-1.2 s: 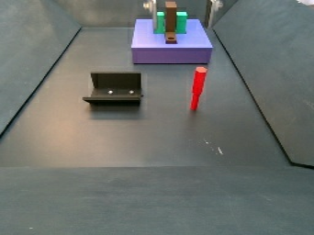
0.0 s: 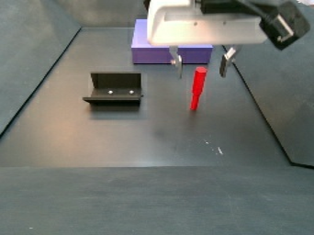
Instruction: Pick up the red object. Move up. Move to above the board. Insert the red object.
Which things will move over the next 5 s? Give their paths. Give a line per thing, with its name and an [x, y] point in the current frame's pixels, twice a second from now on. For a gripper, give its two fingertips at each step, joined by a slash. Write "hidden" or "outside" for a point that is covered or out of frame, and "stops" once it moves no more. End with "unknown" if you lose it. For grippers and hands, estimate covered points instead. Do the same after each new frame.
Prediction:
red peg: [198, 88] [199, 87] [200, 87] [201, 86] [202, 85] [208, 58] [216, 24] [221, 4] hidden hidden hidden
gripper: [179, 76]/[219, 76] [181, 85]/[220, 84] [191, 84]/[208, 83] [192, 83]/[209, 83] [191, 83]/[209, 82] [192, 72]/[211, 72] [203, 15]/[226, 15] outside outside outside outside

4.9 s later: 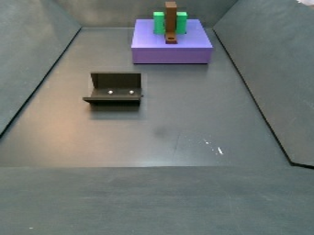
red peg: hidden hidden [168, 13] [171, 16] [172, 19] [172, 22] [171, 26] [170, 30] [171, 30] [170, 32] [170, 34]
gripper: outside outside outside [163, 11]/[177, 12] [165, 13]/[178, 13] [164, 16]/[178, 16] [162, 24]/[175, 24] [163, 26]/[176, 26] [163, 27]/[176, 27] stops

